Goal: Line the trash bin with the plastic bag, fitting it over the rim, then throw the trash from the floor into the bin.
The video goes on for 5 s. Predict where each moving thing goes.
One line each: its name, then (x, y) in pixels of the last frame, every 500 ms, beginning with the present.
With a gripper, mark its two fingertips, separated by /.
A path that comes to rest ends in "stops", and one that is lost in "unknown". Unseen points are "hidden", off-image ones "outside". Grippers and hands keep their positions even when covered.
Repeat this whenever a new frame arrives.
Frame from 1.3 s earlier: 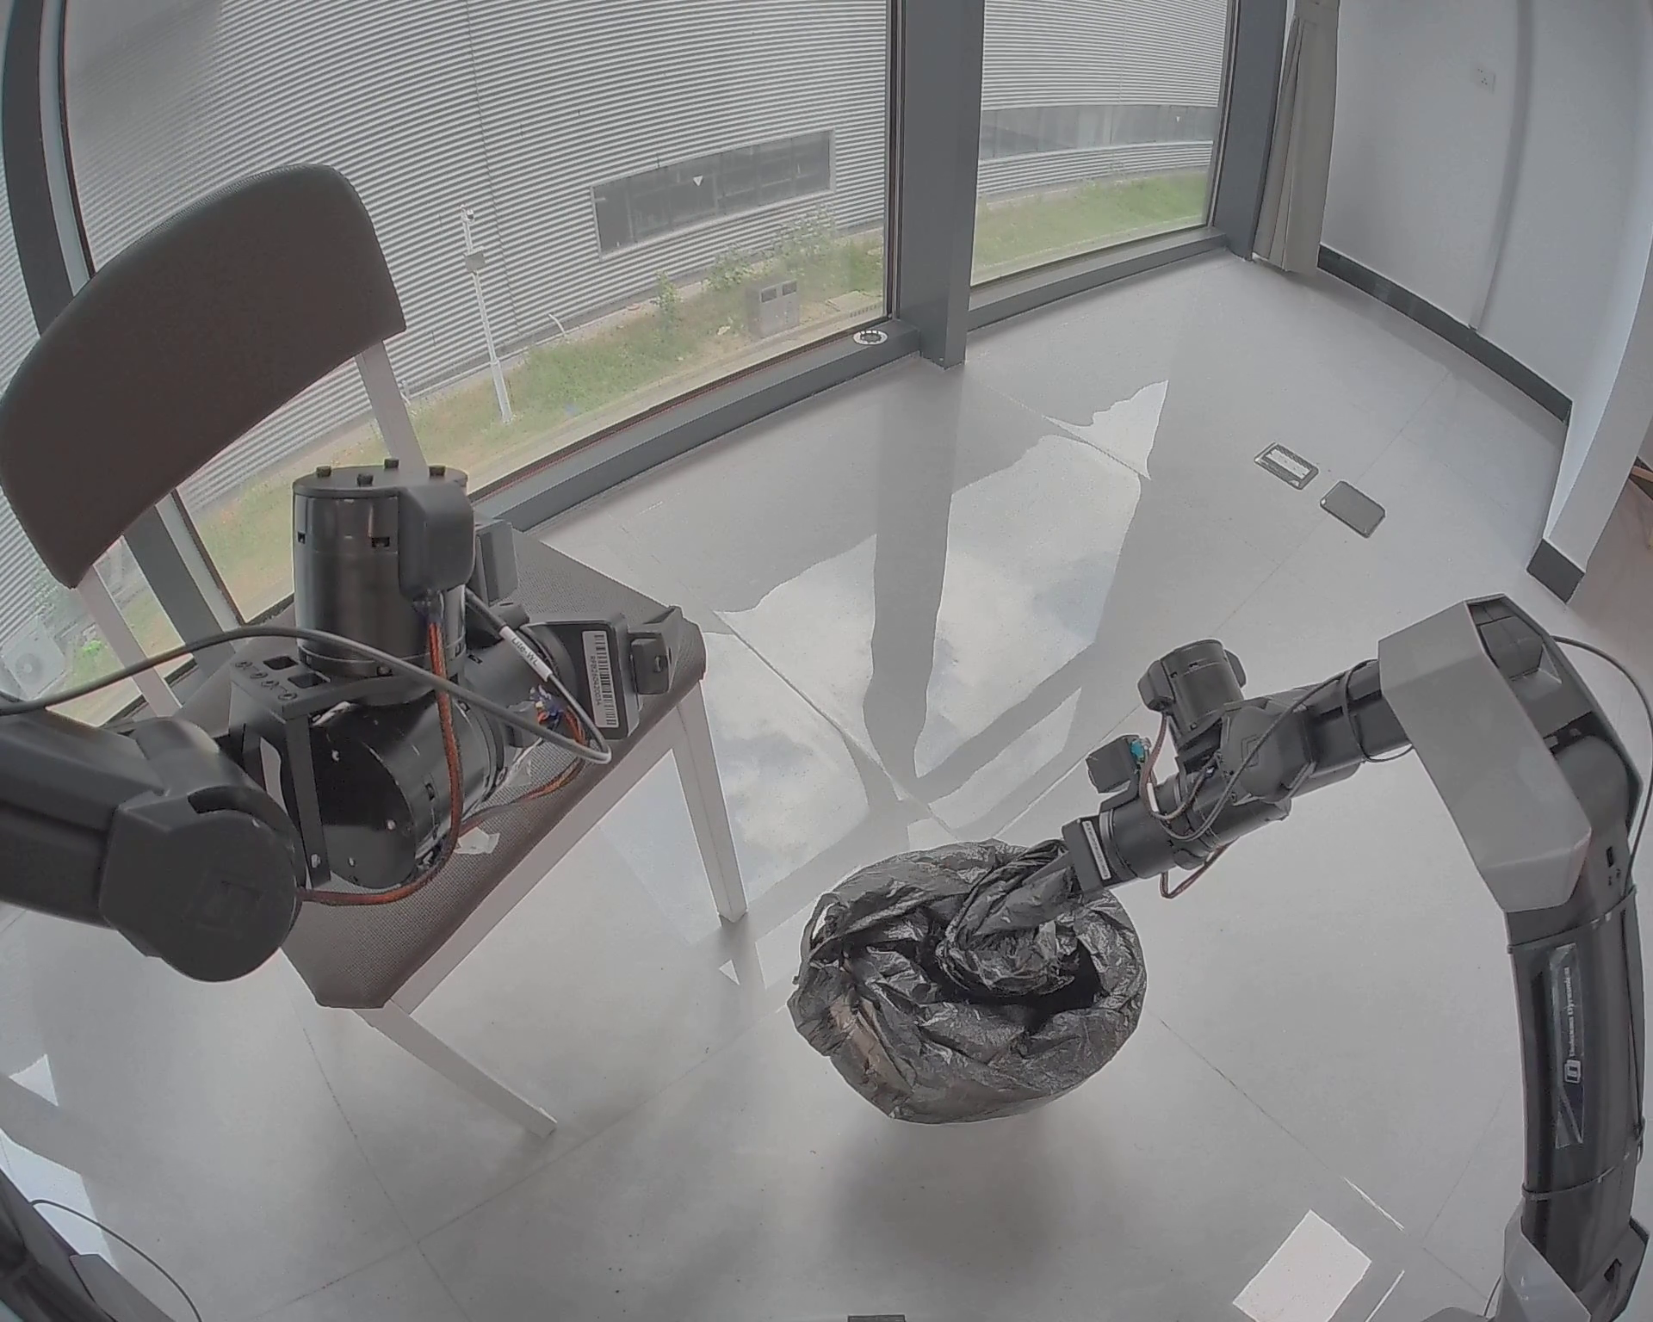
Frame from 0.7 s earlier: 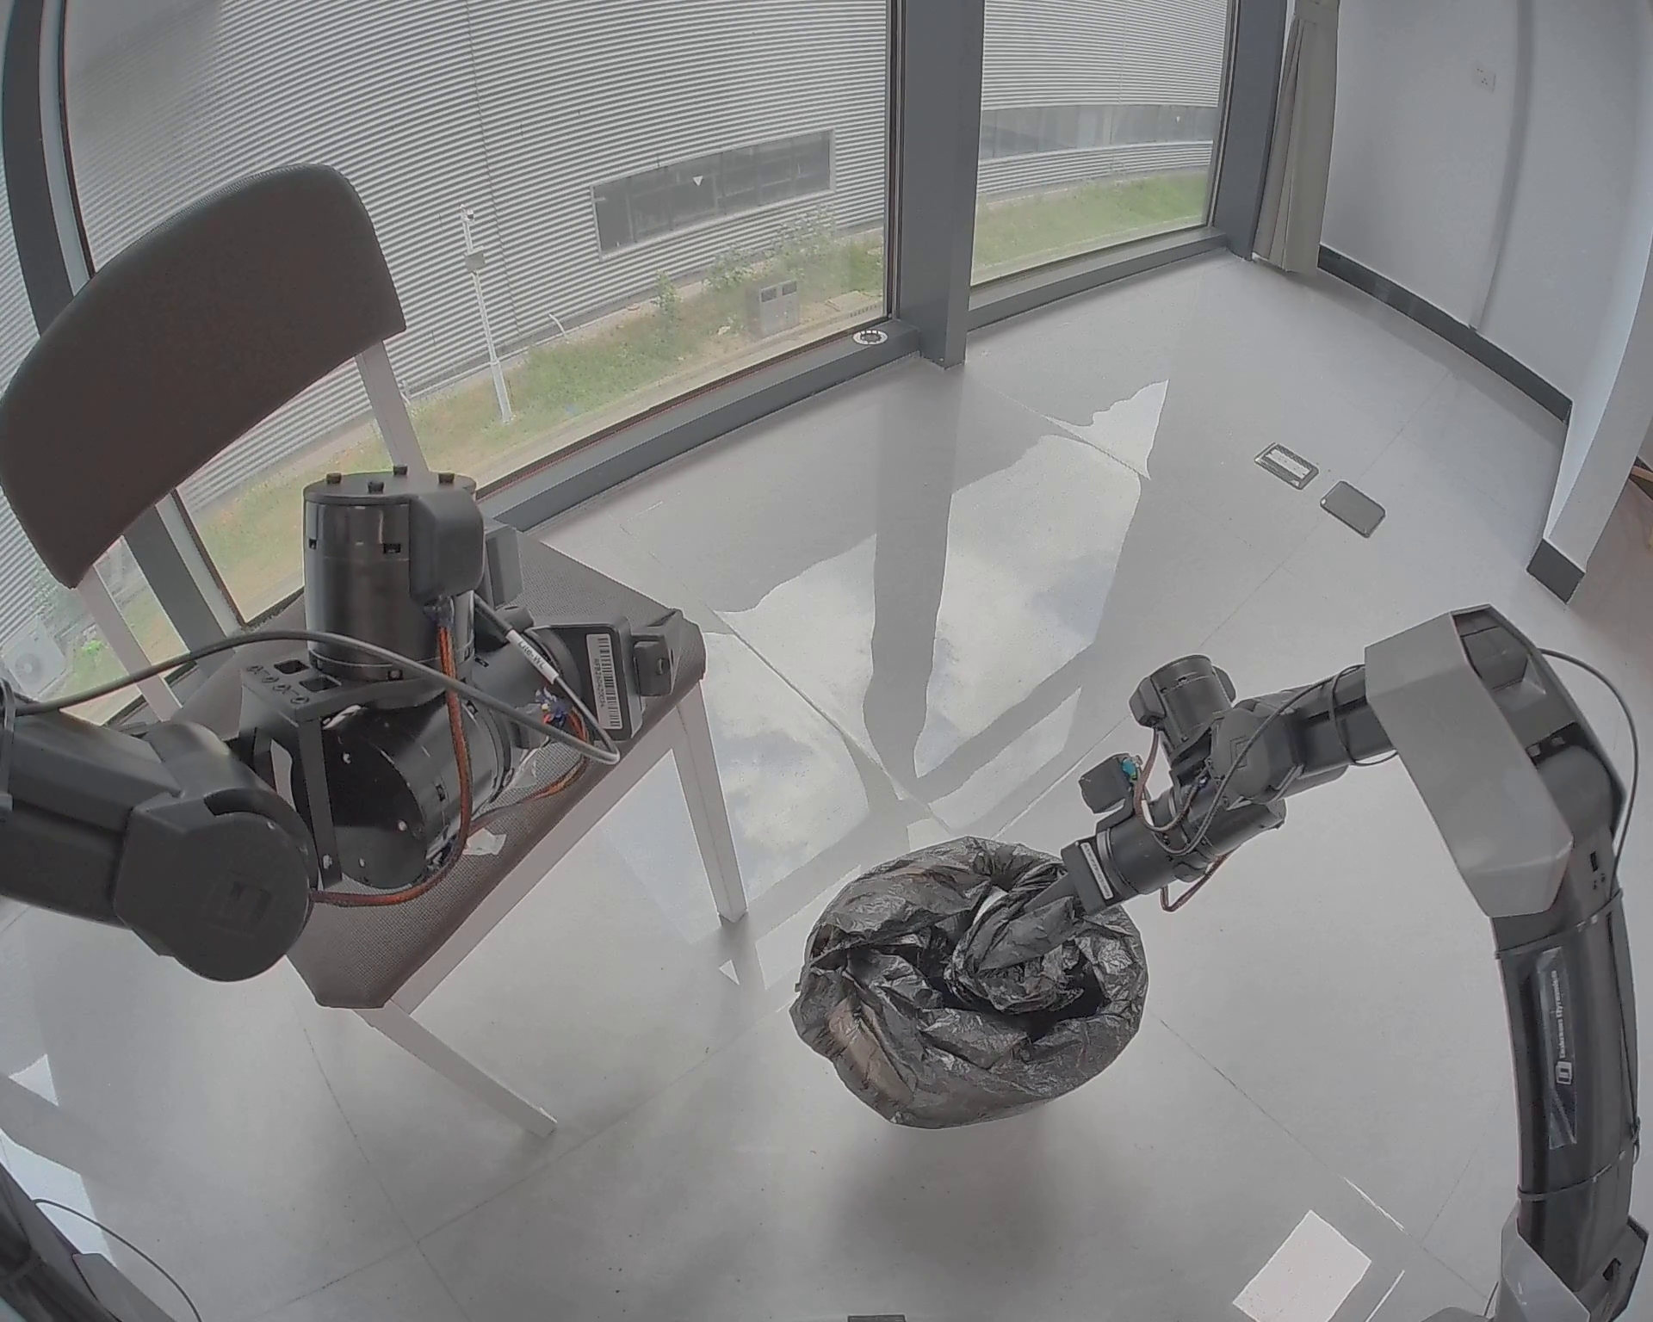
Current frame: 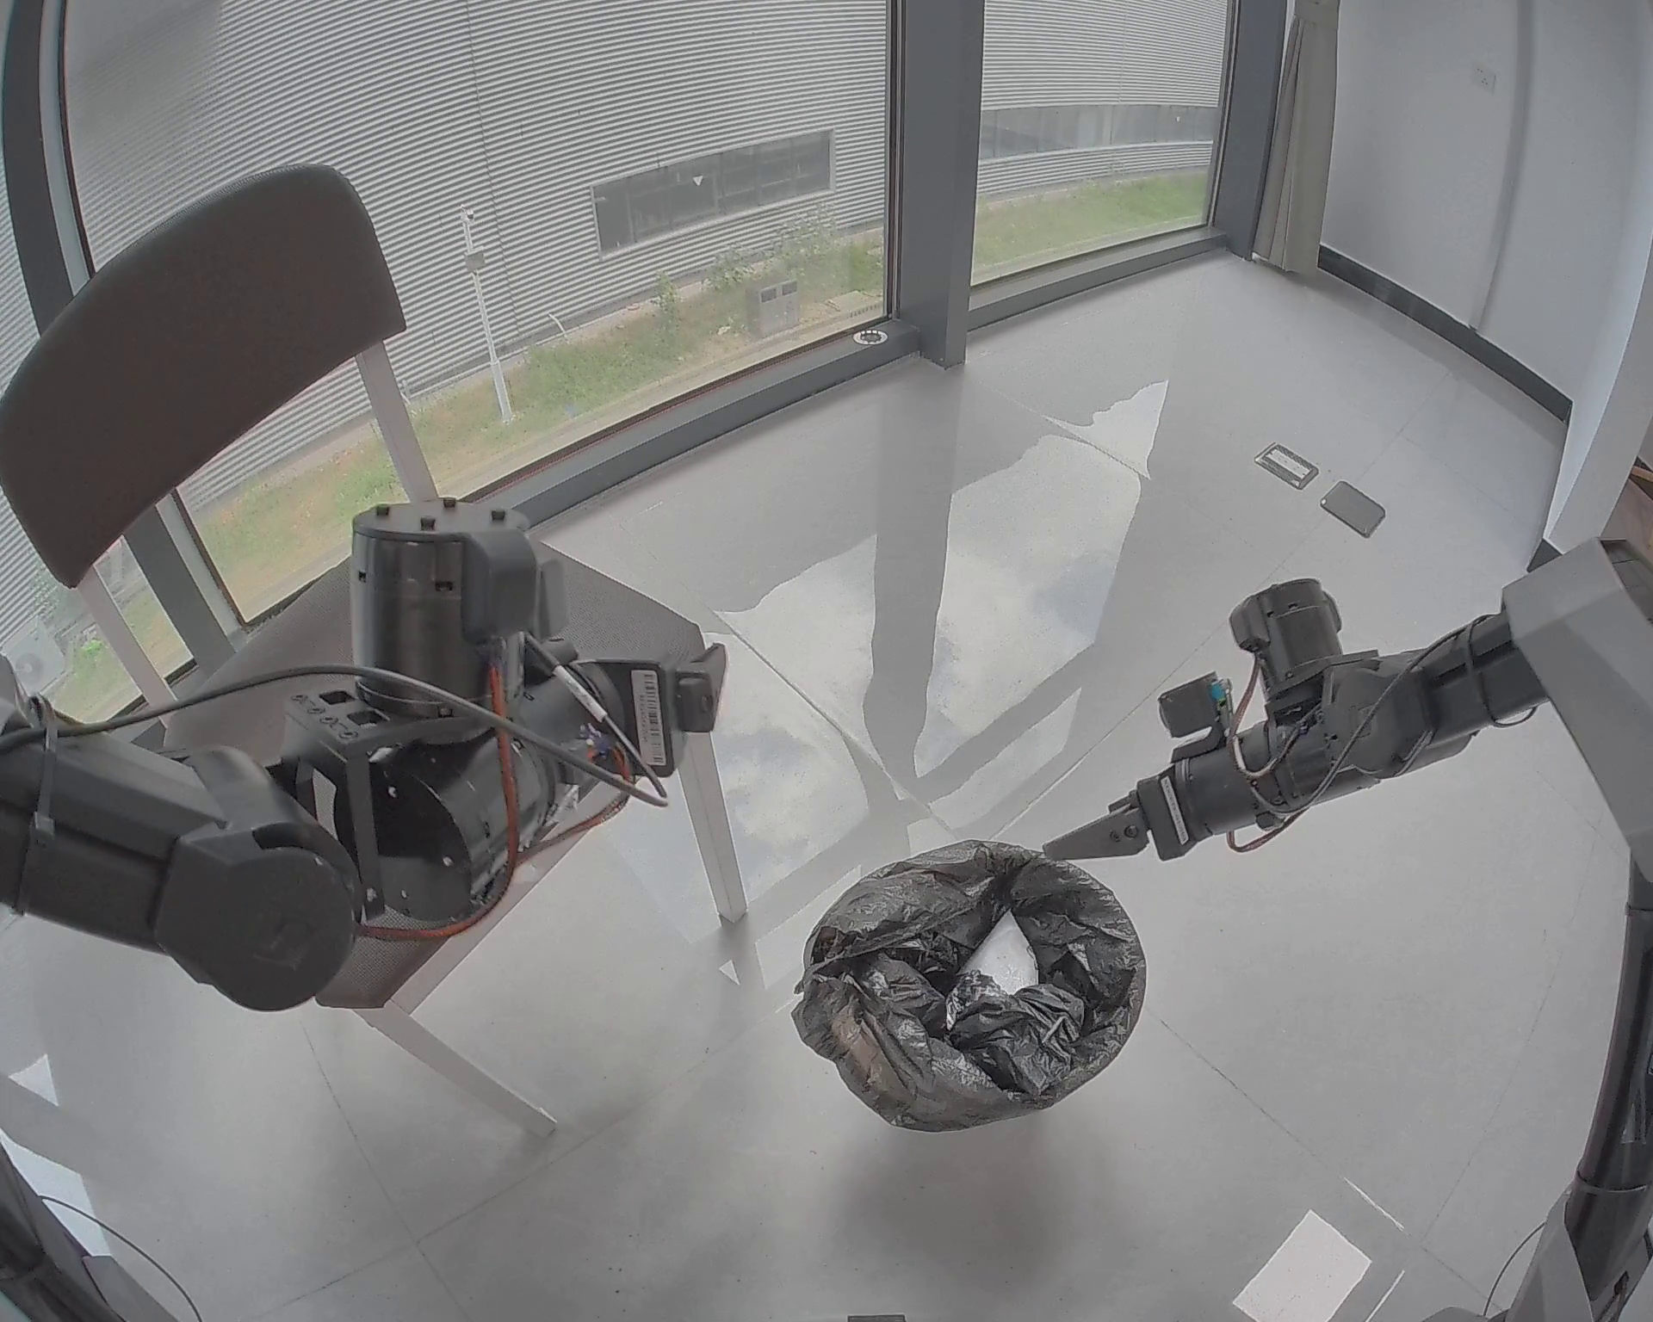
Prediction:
robot's left gripper: (548, 654)/(717, 661) (766, 767)/(912, 824) (766, 829)/(878, 884) (785, 861)/(895, 914) (821, 878)/(928, 934) (855, 903)/(860, 906) (817, 848)/(823, 850) (835, 845)/(855, 851) (771, 747)/(902, 781) (497, 480)/(674, 472) (27, 591)/(146, 558)
robot's right gripper: (1063, 834)/(1126, 800) (1252, 703)/(1309, 679) (1353, 633)/(1399, 615) (1355, 632)/(1400, 613) (1353, 636)/(1398, 617) (1351, 639)/(1396, 620) (1349, 648)/(1395, 624) (1348, 651)/(1394, 626) (1345, 680)/(1395, 652) (1417, 674)/(1474, 630) (1586, 890)/(1642, 787)

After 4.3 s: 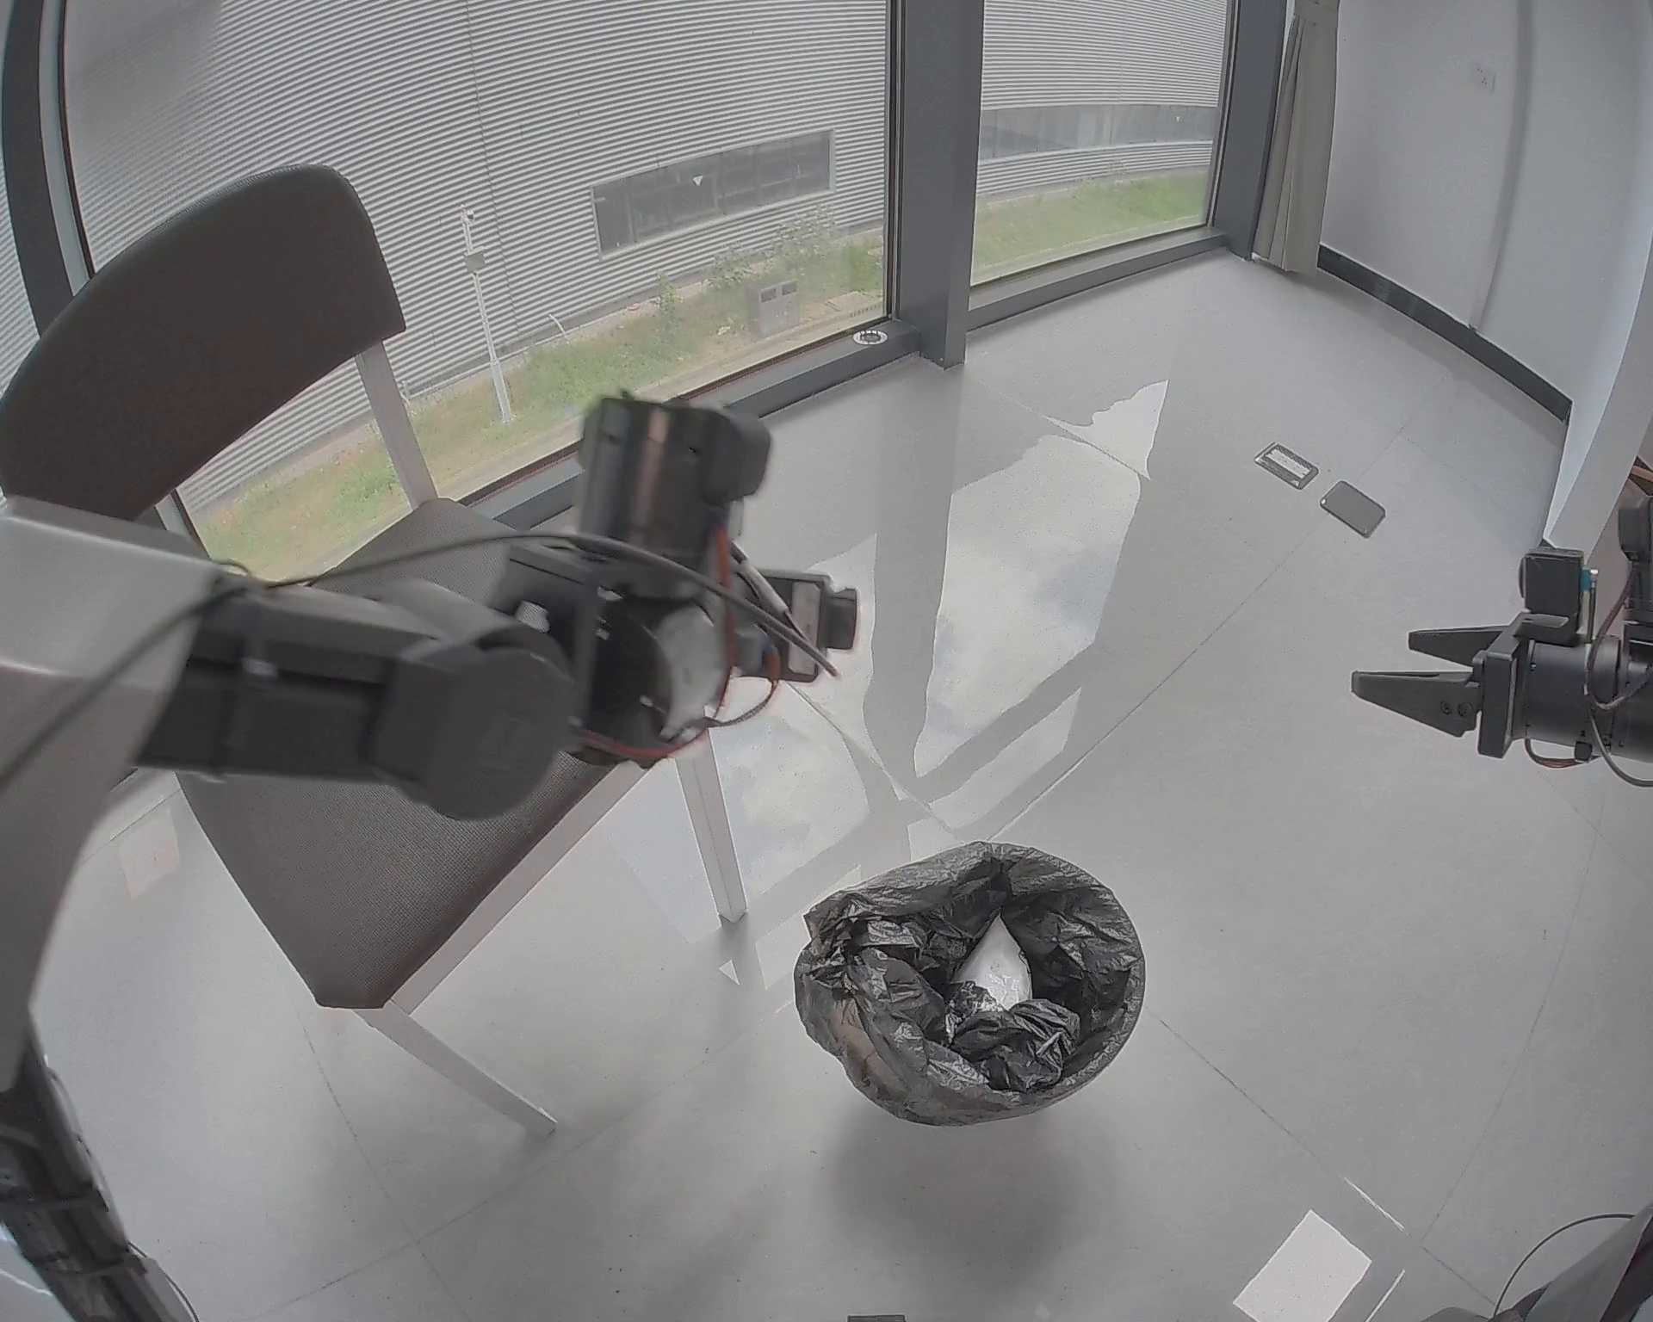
robot's left gripper: (674, 576)/(839, 595) (193, 497)/(347, 464) outside outside/(48, 1068) (46, 1105)/(145, 1129) (45, 1101)/(144, 1129) outside/(68, 1097) (36, 1110)/(135, 1127) (51, 1110)/(162, 1148) (93, 1122)/(212, 1184) (83, 1111)/(202, 1174)
robot's right gripper: (1370, 670)/(1423, 636) (1525, 766)/(1581, 693) (1595, 1148)/outside (1479, 1275)/(1562, 1130) (1551, 1116)/(1639, 1037) (1564, 1096)/outside (1558, 1101)/(1646, 1045) stops

